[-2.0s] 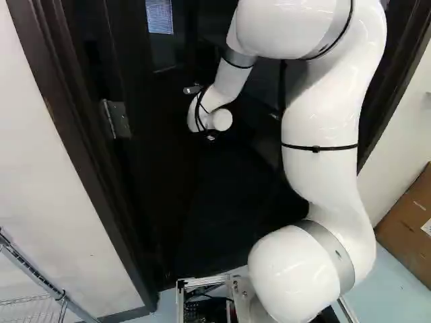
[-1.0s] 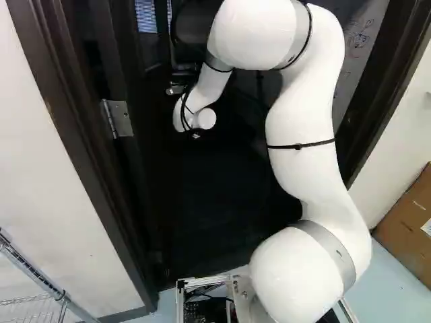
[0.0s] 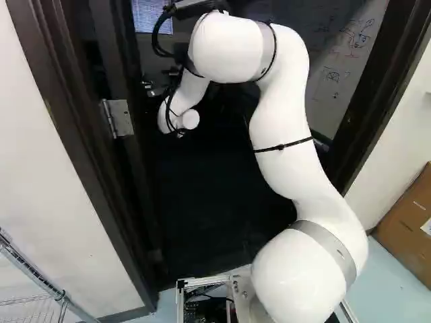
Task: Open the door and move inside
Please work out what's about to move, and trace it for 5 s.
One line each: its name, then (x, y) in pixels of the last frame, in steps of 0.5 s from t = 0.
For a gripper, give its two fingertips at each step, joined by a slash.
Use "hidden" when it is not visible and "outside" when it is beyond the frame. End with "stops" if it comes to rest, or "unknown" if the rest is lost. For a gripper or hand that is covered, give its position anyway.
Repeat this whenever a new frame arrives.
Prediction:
robot's right gripper: (145, 113)/(167, 106) (136, 115)/(158, 107) (132, 117)/(153, 107) (131, 118)/(152, 108) (132, 120)/(152, 109) (140, 120)/(161, 109) (149, 121)/(170, 111) (158, 122)/(179, 112) (168, 123)/(190, 114) (177, 125)/(200, 116) (187, 126)/(211, 119)

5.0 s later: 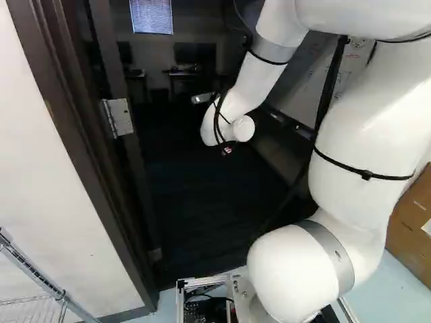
dark door with window: (121, 114) (121, 114) (121, 114) (121, 114) (121, 114) (121, 114) (121, 114) (121, 115) (121, 115) (118, 117) (113, 119)
robot's right gripper: (187, 126)/(211, 119) (199, 127)/(225, 122) (205, 128)/(231, 124) (209, 131)/(236, 128) (216, 138)/(244, 136) (221, 144)/(250, 143) stops

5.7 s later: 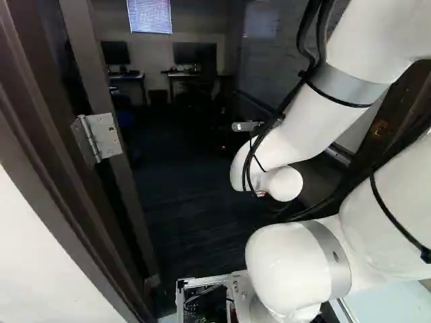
dark door with window: (105, 122) (92, 131) (75, 144) (59, 166) (54, 188) (48, 199) (45, 215) (41, 231) (36, 252) (32, 273) (31, 286)

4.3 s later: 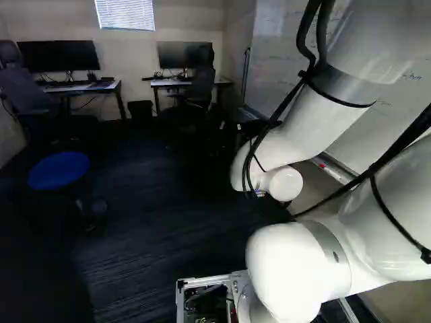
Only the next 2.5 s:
dark door with window: (32, 266) (31, 283) (30, 291) (23, 303) (16, 311) hidden

